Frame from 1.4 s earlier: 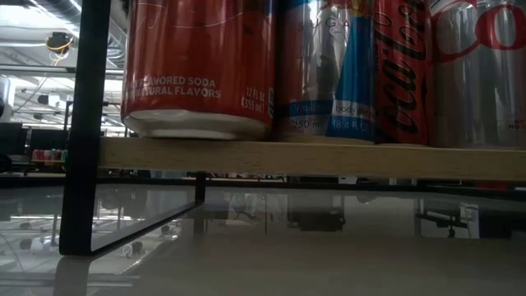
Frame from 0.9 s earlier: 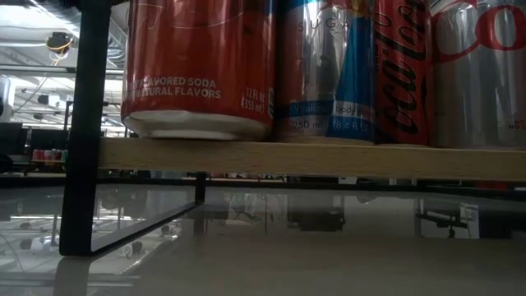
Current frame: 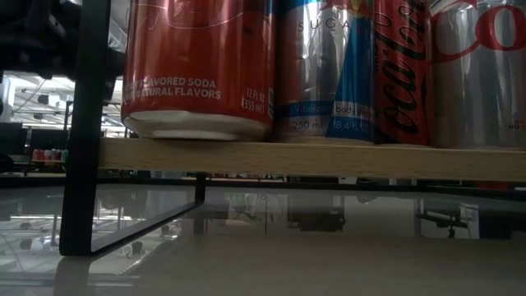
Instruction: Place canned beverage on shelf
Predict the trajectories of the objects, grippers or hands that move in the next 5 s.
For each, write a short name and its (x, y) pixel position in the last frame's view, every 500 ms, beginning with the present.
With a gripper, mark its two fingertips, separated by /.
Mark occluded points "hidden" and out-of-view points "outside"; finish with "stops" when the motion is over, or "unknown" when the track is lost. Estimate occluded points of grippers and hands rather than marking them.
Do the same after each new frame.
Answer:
robot's left gripper: (142, 61)/(142, 61) (141, 86)/(141, 86) (137, 76)/(137, 76) stops
robot's right gripper: outside outside outside outside outside outside (448, 10)/(448, 10) (430, 25)/(430, 25) (420, 45)/(420, 45) (417, 63)/(417, 63) (413, 75)/(413, 75)

